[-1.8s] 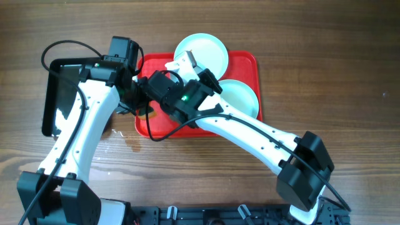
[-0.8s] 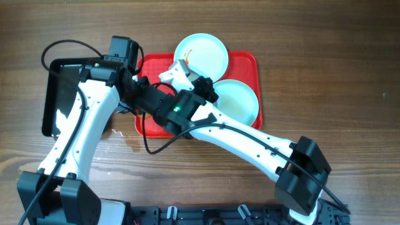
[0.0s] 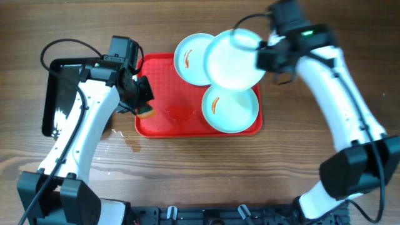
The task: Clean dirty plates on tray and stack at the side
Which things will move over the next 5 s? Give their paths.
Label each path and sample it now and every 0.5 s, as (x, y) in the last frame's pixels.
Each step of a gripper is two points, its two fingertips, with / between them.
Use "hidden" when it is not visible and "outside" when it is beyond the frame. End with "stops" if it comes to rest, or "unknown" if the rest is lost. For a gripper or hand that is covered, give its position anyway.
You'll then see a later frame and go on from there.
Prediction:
light blue plate: (234, 60) (266, 69) (299, 79) stops
light blue plate: (201, 59) (201, 59) (201, 59) (201, 59) (201, 59) (199, 61) (189, 67) (176, 78) (167, 95) (164, 105) (168, 104)
orange and green sponge: (146, 112) (146, 111) (146, 111) (146, 108) (146, 107) (146, 107) (146, 107) (146, 107) (146, 107) (150, 107) (160, 106)
robot's left gripper: (143, 101)/(143, 101) (143, 100)/(143, 100) (143, 100)/(143, 99) (144, 96)/(144, 96) (144, 95)/(144, 95) (144, 95)/(144, 95) (144, 95)/(144, 95) (144, 95)/(144, 95) (144, 95)/(144, 95) (144, 99)/(144, 99) (151, 96)/(151, 96)
robot's right gripper: (269, 62)/(269, 62) (327, 77)/(327, 77) (302, 63)/(321, 82) (240, 40)/(269, 44) (226, 45)/(242, 45) (218, 57)/(227, 56) (221, 61)/(224, 61) (199, 78)/(199, 78) (190, 99)/(190, 99) (187, 104)/(187, 104) (198, 101)/(198, 101)

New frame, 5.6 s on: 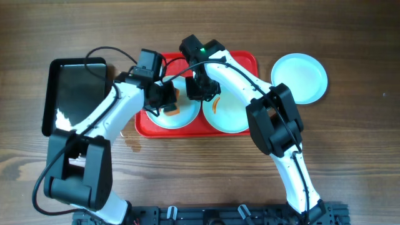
light blue plate: (173, 103) (174, 102) (173, 101) (173, 101) (173, 101) (173, 101) (173, 101) (173, 101) (171, 103) (174, 101) (181, 59)
orange and green sponge: (172, 105) (175, 112) (167, 111) hidden (176, 97) (162, 106) (167, 106) (171, 106) (153, 115) (141, 101) (143, 108)
robot's left gripper: (171, 100)/(172, 100) (178, 106)/(178, 106) (158, 103)/(158, 103) (152, 88)/(152, 88) (174, 89)/(174, 89) (153, 98)/(153, 98) (144, 85)/(145, 85) (170, 99)/(170, 99) (144, 109)/(144, 109) (131, 91)/(131, 91) (135, 97)/(135, 97)
robot's right gripper: (199, 100)/(199, 100) (199, 100)/(200, 100) (199, 100)/(199, 100) (198, 99)/(199, 99) (199, 99)/(199, 99) (199, 99)/(200, 99) (198, 100)/(199, 100) (200, 100)/(200, 100) (197, 102)/(198, 102) (201, 99)/(201, 99) (213, 55)/(213, 55)

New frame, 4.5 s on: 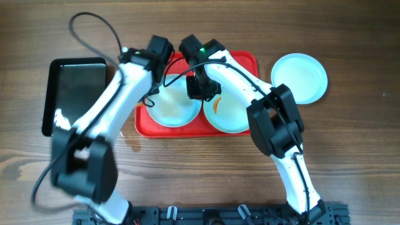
light blue plate: (174, 101) (181, 59) (186, 50) (192, 45) (195, 52) (200, 71) (225, 50) (256, 62) (287, 73) (299, 77) (299, 77)
orange and green sponge: (141, 101) (143, 108) (139, 120) (139, 126) (140, 125) (140, 125) (140, 124) (140, 124) stops
robot's left gripper: (131, 91)/(131, 91) (135, 97)/(135, 97) (134, 109)/(134, 109) (135, 116)/(135, 116) (135, 114)/(135, 114) (135, 113)/(135, 113) (135, 113)/(135, 113) (136, 113)/(136, 113) (136, 112)/(136, 112) stops
robot's right gripper: (201, 99)/(201, 99) (213, 55)/(213, 55) (214, 46)/(215, 46) (214, 42)/(214, 42) (207, 51)/(207, 51) (210, 59)/(210, 59) (281, 40)/(281, 40) (334, 71)/(335, 71) (322, 74)/(330, 80) (278, 74)/(288, 79) (256, 103)/(268, 105)

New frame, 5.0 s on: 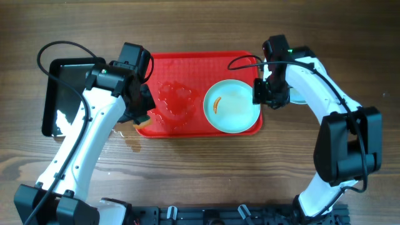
light blue plate: (232, 106) (232, 106) (232, 106) (232, 106) (228, 106) (221, 107) (197, 106) (181, 98) (183, 100) (187, 101) (188, 103)
orange and green sponge: (143, 122) (143, 122) (143, 122) (143, 122) (143, 122) (143, 122) (146, 117) (157, 108) (166, 107) (174, 104) (178, 108)
robot's left gripper: (138, 111)/(138, 111) (138, 110)/(138, 110) (138, 110)/(138, 110) (138, 110)/(139, 110) (138, 110)/(139, 110) (138, 111)/(138, 110) (138, 110)/(139, 109) (153, 97)/(153, 97) (162, 97)/(162, 97) (174, 94)/(175, 94) (177, 98)/(178, 98)
robot's right gripper: (256, 103)/(268, 105) (258, 109)/(264, 110) (257, 108)/(261, 109) (256, 107)/(261, 108) (252, 108)/(256, 109) (245, 113)/(250, 114) (231, 109)/(232, 109) (206, 101)/(206, 101) (216, 106)/(216, 106) (213, 94)/(214, 94) (213, 99)/(213, 99)

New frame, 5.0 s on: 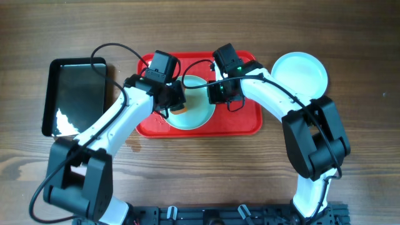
light blue plate: (188, 103) (186, 101) (186, 101) (184, 102) (181, 102) (182, 102) (182, 102) (181, 101) (199, 85) (225, 70) (229, 59)
orange and green sponge: (178, 108) (183, 108) (186, 109) (183, 109) hidden (182, 105) (173, 106) hidden (151, 108) (154, 115) (155, 116)
robot's left gripper: (177, 98)/(178, 98) (183, 98)/(183, 98) (186, 100)/(186, 100) (158, 103)/(158, 103) (150, 88)/(150, 88) (181, 95)/(181, 95) (164, 98)/(164, 98) (141, 91)/(141, 91) (145, 96)/(145, 96) (149, 105)/(150, 105) (150, 106)/(150, 106)
robot's right gripper: (213, 99)/(213, 99) (212, 98)/(212, 98) (211, 99)/(212, 99) (208, 100)/(209, 100) (207, 99)/(208, 99) (209, 99)/(209, 99) (208, 99)/(209, 99) (206, 99)/(206, 99) (226, 76)/(226, 76) (245, 57)/(245, 57) (242, 52)/(242, 52)

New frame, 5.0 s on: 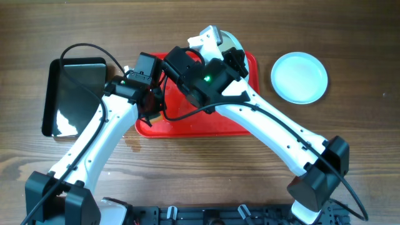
light blue plate: (229, 59) (242, 65) (284, 63) (305, 71) (299, 77) stops
orange and green sponge: (155, 116) (155, 116) (155, 116) (155, 115) (145, 111) (122, 104) (100, 96) (95, 104) (94, 106) (92, 109) (90, 113)
robot's left gripper: (150, 106)/(150, 106) (150, 106)/(150, 106) (150, 106)/(150, 106) (150, 104)/(151, 104) (150, 104)/(151, 104) (119, 95)/(120, 95) (89, 86)/(89, 86) (73, 103)/(84, 93) (85, 96)/(89, 92) (86, 101)/(94, 95) (83, 106)/(96, 94)
robot's right gripper: (242, 52)/(242, 52) (252, 54)/(253, 54) (329, 60)/(330, 60) (330, 73)/(337, 77) (295, 72)/(316, 87) (237, 89)/(258, 94) (191, 107)/(217, 106) (182, 111)/(209, 109) stops

